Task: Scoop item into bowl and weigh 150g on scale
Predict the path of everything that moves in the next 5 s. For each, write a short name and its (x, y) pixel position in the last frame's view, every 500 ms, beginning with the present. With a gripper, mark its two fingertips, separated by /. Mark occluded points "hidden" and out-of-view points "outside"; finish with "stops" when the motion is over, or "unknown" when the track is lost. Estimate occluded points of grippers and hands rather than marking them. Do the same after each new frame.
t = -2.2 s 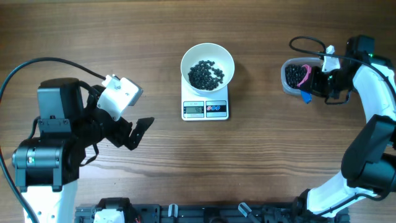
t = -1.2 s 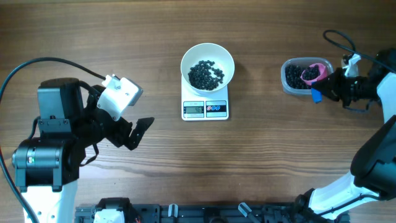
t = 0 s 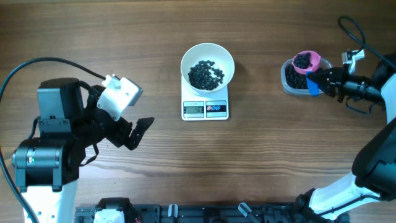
pink scoop with blue handle: (308, 68) (270, 60) (232, 53) (215, 57) (213, 62) (215, 63) (222, 58) (230, 53) (238, 47) (282, 59) (304, 76)
robot's right gripper: (308, 76)/(308, 76) (280, 62)/(280, 62) (233, 61)/(234, 62) (218, 68)/(218, 68) (216, 74)/(217, 74) (224, 74)/(224, 74) (223, 74)/(224, 74) (227, 70)/(227, 70) (243, 61)/(244, 61) (317, 82)/(318, 82) (301, 83)/(301, 83)

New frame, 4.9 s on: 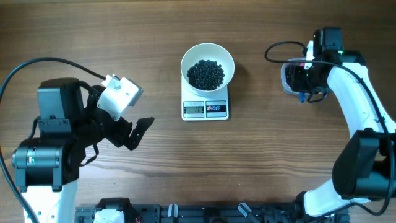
robot's right gripper: (301, 86)/(301, 86) (307, 80)/(308, 80) (300, 87)/(301, 87) (299, 82)/(301, 84) (302, 75)/(311, 87) (325, 62)/(336, 87) (293, 81)/(297, 112) (281, 92)/(281, 119) (280, 88)/(282, 111) (289, 87)/(290, 106) (298, 88)/(297, 104)

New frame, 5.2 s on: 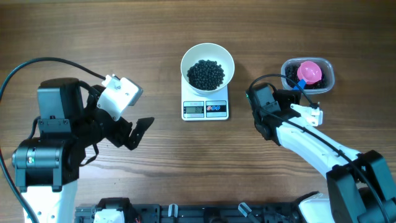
robot's right gripper: (299, 92)/(299, 107) (303, 87)/(304, 104) (299, 83)/(299, 83) (301, 79)/(306, 95) (291, 77)/(299, 101) (286, 91)/(292, 101) (290, 105)/(294, 109) (297, 99)/(301, 102) (312, 99)/(322, 107) (341, 69)/(350, 103) (310, 115)/(309, 143)

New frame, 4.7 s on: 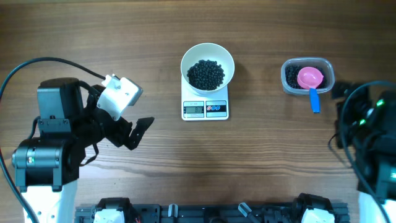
pink scoop with blue handle: (311, 82) (311, 82) (311, 82) (311, 82) (311, 82) (311, 82) (316, 80) (335, 67) (344, 56) (335, 66) (333, 67)
robot's right gripper: (335, 86)/(338, 120) (310, 111)/(308, 137) (313, 105)/(310, 126) (308, 96)/(308, 110) (314, 96)/(314, 105) (314, 98)/(314, 98) (317, 94)/(317, 95) (346, 76)/(346, 76) (347, 62)/(348, 62) (338, 72)/(338, 72) (337, 71)/(338, 71)

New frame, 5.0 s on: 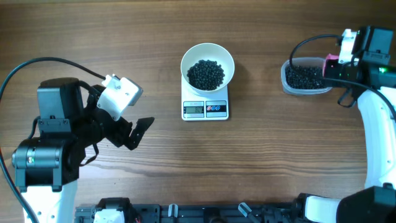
pink scoop with blue handle: (333, 67) (312, 73) hidden hidden hidden hidden (309, 78) (308, 79) (313, 79) (324, 79) (322, 74)
robot's right gripper: (336, 71)/(337, 71) (315, 75)/(316, 75) (319, 75)/(319, 75) (320, 75)/(320, 75) (309, 77)/(309, 76) (308, 79)/(309, 79) (314, 83)/(315, 83) (311, 83)/(311, 83) (323, 85)/(324, 85) (339, 86)/(339, 87) (337, 83)/(337, 83)

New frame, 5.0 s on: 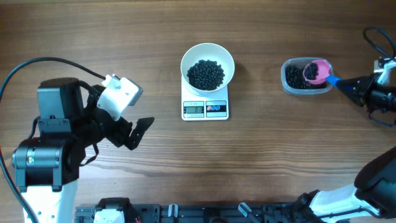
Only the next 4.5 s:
pink scoop with blue handle: (322, 74) (278, 60) (235, 59) (217, 60) (215, 57) (213, 55) (212, 51) (213, 46) (213, 42) (255, 21)
robot's right gripper: (337, 83)/(337, 83) (296, 70)/(296, 70) (248, 61)/(248, 61) (230, 63)/(231, 63) (227, 61)/(228, 61) (225, 62)/(225, 61) (224, 60)/(225, 59) (224, 52)/(225, 51) (227, 51)/(227, 50) (244, 35)/(245, 34)

